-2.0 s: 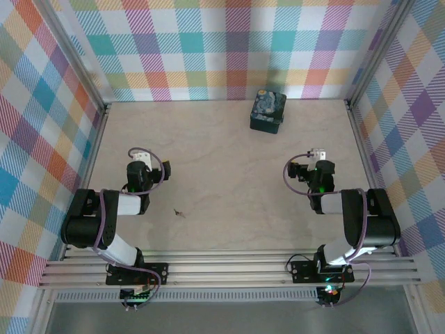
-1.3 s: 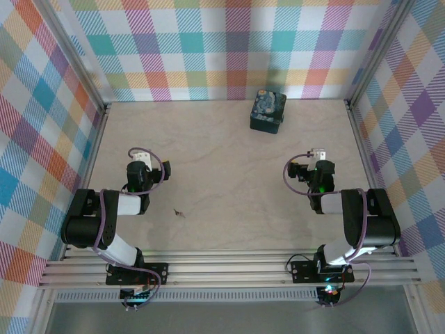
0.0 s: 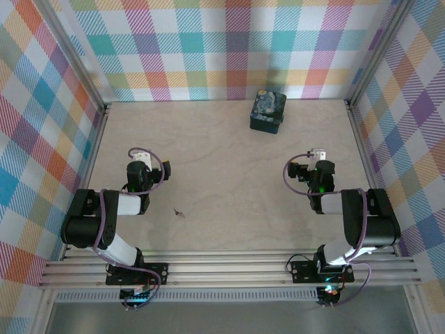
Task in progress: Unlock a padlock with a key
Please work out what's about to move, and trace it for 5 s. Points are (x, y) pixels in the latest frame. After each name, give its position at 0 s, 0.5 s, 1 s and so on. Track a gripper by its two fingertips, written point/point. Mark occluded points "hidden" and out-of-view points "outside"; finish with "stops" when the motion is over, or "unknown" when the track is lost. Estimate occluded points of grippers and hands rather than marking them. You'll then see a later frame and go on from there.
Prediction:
blue painted tin box with latch: (268, 112) (268, 112) (268, 112) (268, 112) (267, 113) (266, 115) (254, 125) (228, 142) (208, 157) (208, 156) (218, 155)
robot's left gripper: (139, 162)/(162, 161) (139, 158)/(162, 158) (141, 149)/(163, 143) (165, 154)/(180, 146) (177, 158)/(192, 151) (179, 158)/(194, 151) (183, 160)/(197, 154) (186, 161)/(197, 156) (184, 163)/(194, 157) (182, 177)/(192, 171) (190, 168)/(199, 163)
robot's right gripper: (297, 160)/(320, 160) (298, 153)/(322, 154) (292, 128)/(314, 132) (265, 121)/(283, 124) (267, 110)/(282, 113) (271, 116)/(284, 119) (264, 128)/(278, 130) (236, 147)/(250, 148) (206, 156)/(221, 156) (202, 136)/(216, 133) (218, 144)/(230, 140)

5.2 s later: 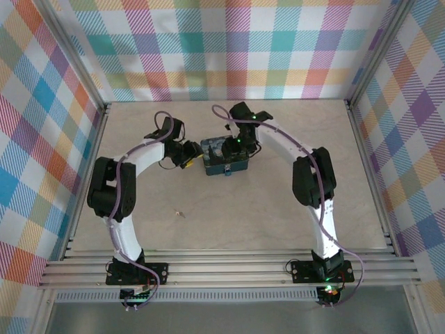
blue painted tin box with latch: (225, 155) (227, 156) (231, 153) (239, 146) (245, 140) stops
small metal keys on a ring: (179, 213) (179, 213) (179, 213) (179, 213) (179, 213) (179, 213) (179, 213) (179, 213) (179, 213) (183, 211) (188, 195)
robot's left gripper: (192, 160)/(201, 155) (192, 157)/(201, 151) (202, 157)/(210, 152) (220, 142)/(226, 138) (216, 137)/(225, 132) (178, 161)/(188, 157) (166, 202)/(173, 198) (171, 215)/(177, 211) (175, 214)/(181, 209) (178, 212)/(180, 210) (185, 195)/(185, 195)
robot's right gripper: (227, 154)/(239, 151) (230, 146)/(245, 146) (237, 151)/(251, 153) (248, 136)/(262, 138) (251, 135)/(267, 138) (238, 143)/(253, 144) (216, 161)/(231, 160) (216, 162)/(231, 161) (217, 166)/(232, 165) (218, 168)/(233, 169) (227, 165)/(241, 168)

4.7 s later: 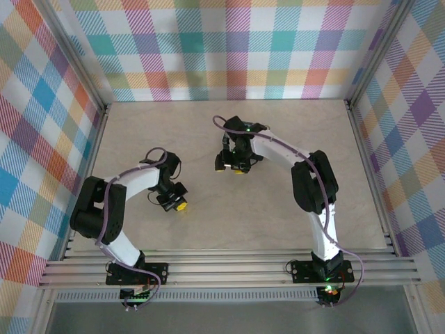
small metal keys on a ring: (184, 209) (191, 186) (202, 152) (211, 143) (216, 138) (215, 141) (214, 145) (217, 151) (222, 158) (223, 159) (220, 152)
robot's left gripper: (181, 206)/(181, 206) (191, 182)/(191, 182) (200, 147)/(200, 147) (210, 136)/(211, 136) (213, 133)/(213, 133) (212, 135)/(212, 135) (212, 141)/(212, 141) (208, 136)/(213, 135) (216, 146)/(221, 151) (222, 157)/(222, 157) (213, 150)/(213, 150)
robot's right gripper: (220, 168)/(235, 169) (233, 160)/(245, 165) (229, 140)/(237, 147) (220, 148)/(227, 149) (212, 149)/(218, 144) (213, 149)/(217, 143) (214, 146)/(214, 146) (214, 153)/(214, 153) (220, 162)/(220, 162) (220, 164)/(220, 164) (229, 155)/(234, 151)

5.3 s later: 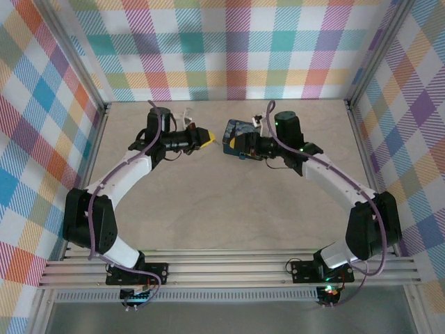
small metal keys on a ring: (216, 141) (220, 129) (220, 126) (219, 126) (217, 124) (217, 124) (226, 140) (237, 166) (237, 166) (237, 166) (239, 170)
robot's left gripper: (213, 136)/(213, 136) (217, 123)/(217, 123) (215, 120)/(215, 120) (215, 121)/(215, 121) (212, 118)/(212, 118) (211, 118)/(211, 118) (218, 127)/(218, 127) (216, 137)/(216, 136) (210, 161)/(212, 160) (203, 172)/(205, 171) (200, 174)/(202, 173)
robot's right gripper: (231, 142)/(237, 144) (225, 129)/(229, 134) (223, 125)/(226, 130) (225, 124)/(229, 132) (222, 120)/(225, 128) (220, 118)/(222, 125) (216, 111)/(217, 117) (223, 132)/(227, 137) (222, 162)/(230, 161) (226, 168)/(233, 161) (230, 169)/(237, 161)

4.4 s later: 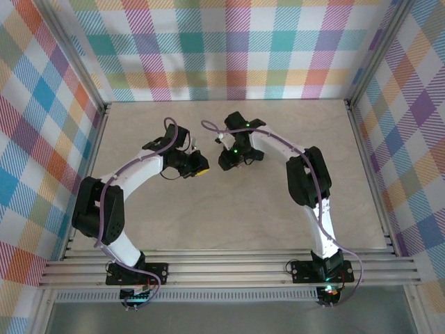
small metal keys on a ring: (237, 166) (238, 169) (240, 173) (241, 175) hidden hidden (241, 177) (240, 180) (238, 182) (232, 183) (225, 175)
robot's left gripper: (206, 168)/(208, 167) (200, 174)/(202, 173) (200, 175)/(202, 174) (198, 175)/(199, 174) (196, 171)/(197, 170) (195, 173)/(197, 173) (193, 174)/(195, 173) (192, 175)/(194, 174) (191, 178)/(192, 177) (190, 177)/(192, 176) (190, 171)/(191, 171)
robot's right gripper: (224, 166)/(232, 160) (229, 170)/(236, 162) (232, 170)/(239, 162) (236, 175)/(238, 173) (229, 172)/(229, 172) (231, 175)/(238, 167) (230, 181)/(235, 172) (233, 180)/(236, 174) (234, 177)/(234, 177) (231, 180)/(231, 179) (225, 170)/(226, 170)

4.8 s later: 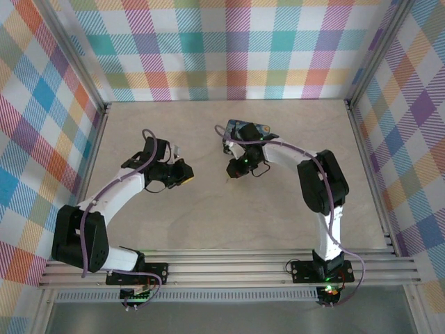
small metal keys on a ring: (228, 179) (220, 166) (211, 154) (203, 143) (203, 142) (198, 137) (195, 141) (196, 141) (197, 142) (200, 144) (201, 143)
robot's left gripper: (190, 175)/(192, 174) (192, 157)/(197, 155) (196, 140)/(200, 135) (202, 131)/(204, 127) (205, 128)/(205, 128) (202, 123)/(202, 123) (200, 126)/(201, 126) (198, 125)/(198, 125) (203, 130)/(203, 130) (205, 128)/(205, 128) (206, 128)/(206, 128)
robot's right gripper: (229, 174)/(229, 174) (216, 154)/(216, 154) (207, 144)/(207, 144) (205, 138)/(205, 138) (205, 137)/(205, 137) (207, 136)/(211, 137) (201, 140)/(204, 140) (202, 137)/(206, 137) (200, 141)/(203, 140) stops

